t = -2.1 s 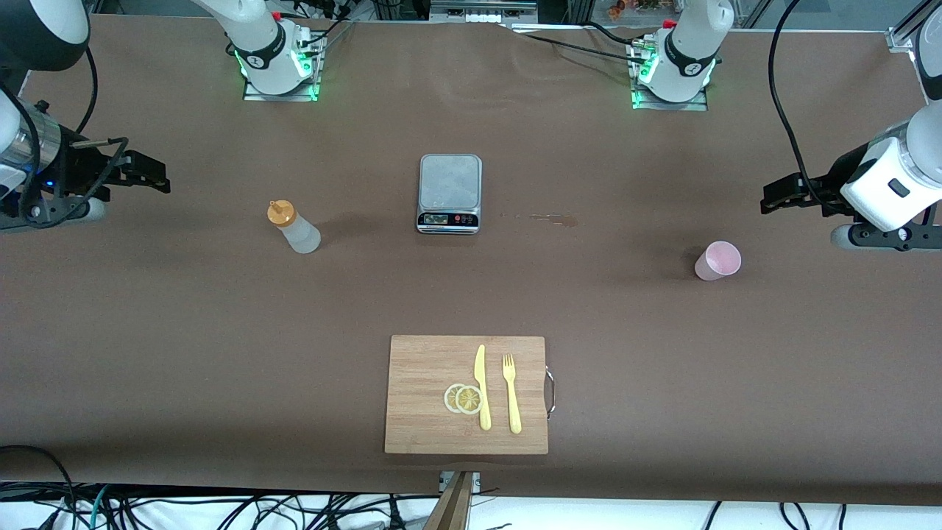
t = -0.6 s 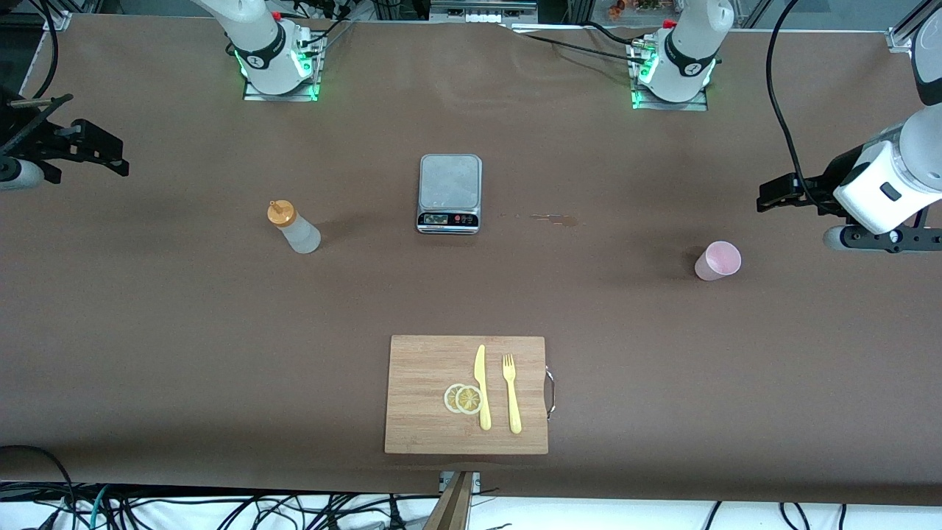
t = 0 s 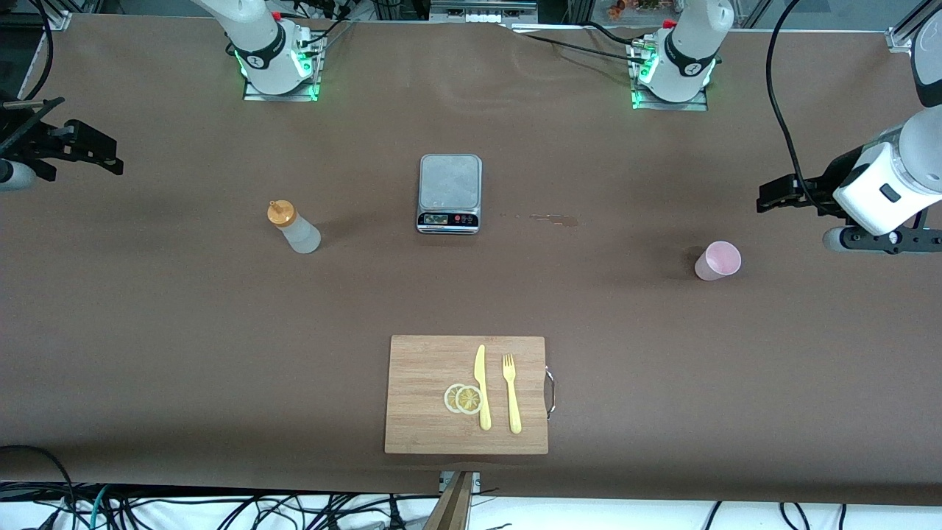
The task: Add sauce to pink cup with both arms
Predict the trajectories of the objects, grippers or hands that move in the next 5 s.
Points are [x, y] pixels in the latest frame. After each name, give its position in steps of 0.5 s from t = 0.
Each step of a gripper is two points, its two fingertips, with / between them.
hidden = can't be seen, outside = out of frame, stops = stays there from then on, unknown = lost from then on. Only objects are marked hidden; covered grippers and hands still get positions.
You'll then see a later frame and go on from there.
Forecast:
robot's left gripper: [760, 206]/[816, 208] [762, 209]/[818, 211] [762, 209]/[817, 212] [769, 215]/[824, 217] [767, 240]/[816, 243] [745, 260]/[790, 262] [738, 267]/[779, 269] [730, 267]/[769, 270] [720, 263]/[758, 268] [723, 264]/[748, 267] [730, 264]/[731, 264]
robot's right gripper: [56, 174]/[118, 169] [57, 174]/[118, 168] [57, 174]/[119, 168] [59, 175]/[121, 169] [61, 175]/[122, 169] [61, 175]/[123, 169] [65, 175]/[126, 169] [75, 164]/[134, 156] [81, 162]/[139, 153] stops

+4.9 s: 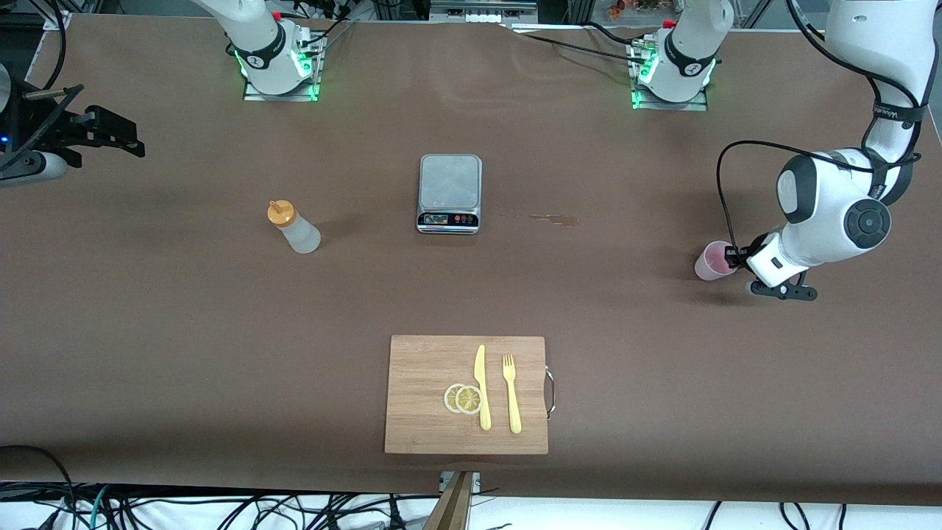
pink cup: [717, 261] [689, 270] [605, 261] [512, 218] hidden hidden hidden hidden [450, 178] stops
robot's left gripper: [729, 264]/[735, 264] [713, 271]/[714, 271] [621, 267]/[622, 268] [521, 220]/[522, 220] [478, 182]/[480, 182] [464, 175]/[466, 175] [461, 178]/[470, 179] [461, 186]/[500, 188] [566, 220]/[615, 218] [700, 240]/[748, 239] [746, 224]/[799, 225]
robot's right gripper: [82, 161]/[140, 151] [85, 159]/[142, 148] [96, 160]/[152, 145] [101, 158]/[156, 142] [106, 156]/[160, 139] [129, 158]/[180, 140] [162, 181]/[196, 145] [187, 203]/[197, 158] [232, 229]/[227, 186] [267, 236]/[258, 198] [293, 245]/[287, 208]

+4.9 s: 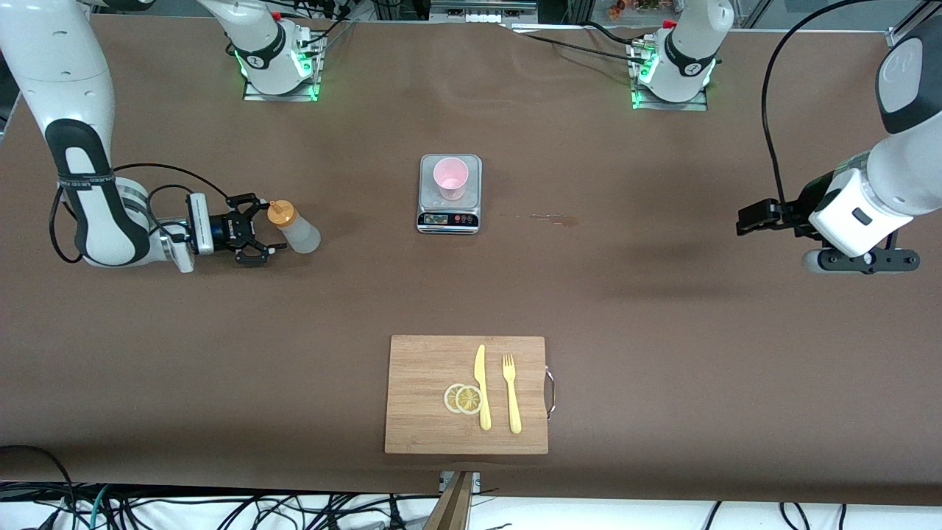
sauce bottle with orange cap: [294, 227] [297, 229] [298, 231] [290, 235] [295, 217] [324, 191] [353, 164] [368, 145] [373, 138] [383, 137] [388, 139]
robot's left gripper: [740, 229]/[792, 230] [755, 220]/[807, 222] [750, 215]/[802, 218] [748, 214]/[801, 218] [755, 218]/[808, 221] stops
robot's right gripper: [286, 243]/[280, 206] [301, 247]/[295, 209] [314, 240]/[310, 215] [307, 239]/[305, 224] [310, 230]/[308, 215] [340, 196]/[341, 181] [359, 167]/[361, 153] [370, 157]/[373, 143] [382, 151]/[385, 137] [387, 151]/[391, 138] [393, 153]/[396, 140]

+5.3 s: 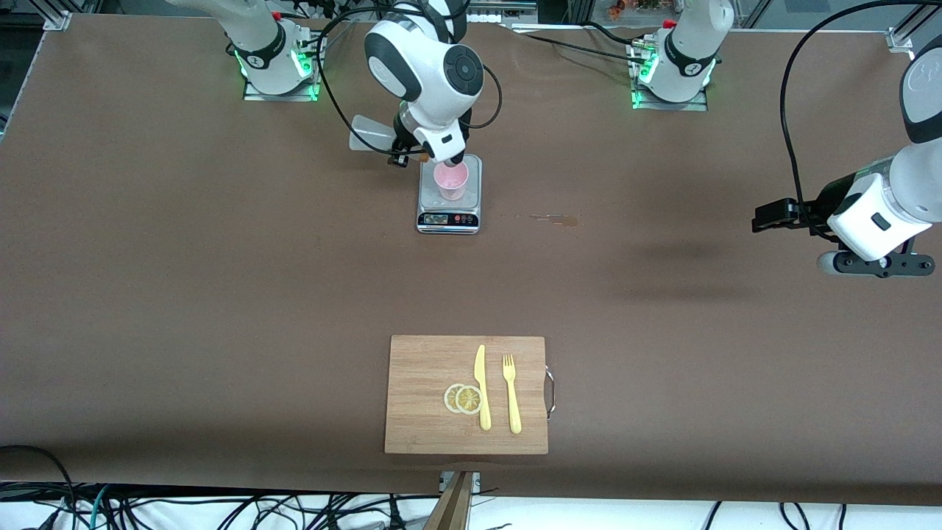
sauce bottle with orange cap: [386, 140] [372, 145] [359, 150] [325, 178] [285, 212] [274, 227] stops
robot's right gripper: [391, 155]/[394, 142] [374, 165]/[378, 150] [358, 160]/[360, 144] [317, 189]/[315, 171] [299, 227]/[292, 209] [290, 229]/[282, 213] [271, 239]/[256, 206] [208, 248]/[194, 209] [136, 212]/[150, 163] [121, 161]/[170, 133] [98, 166]/[155, 148]

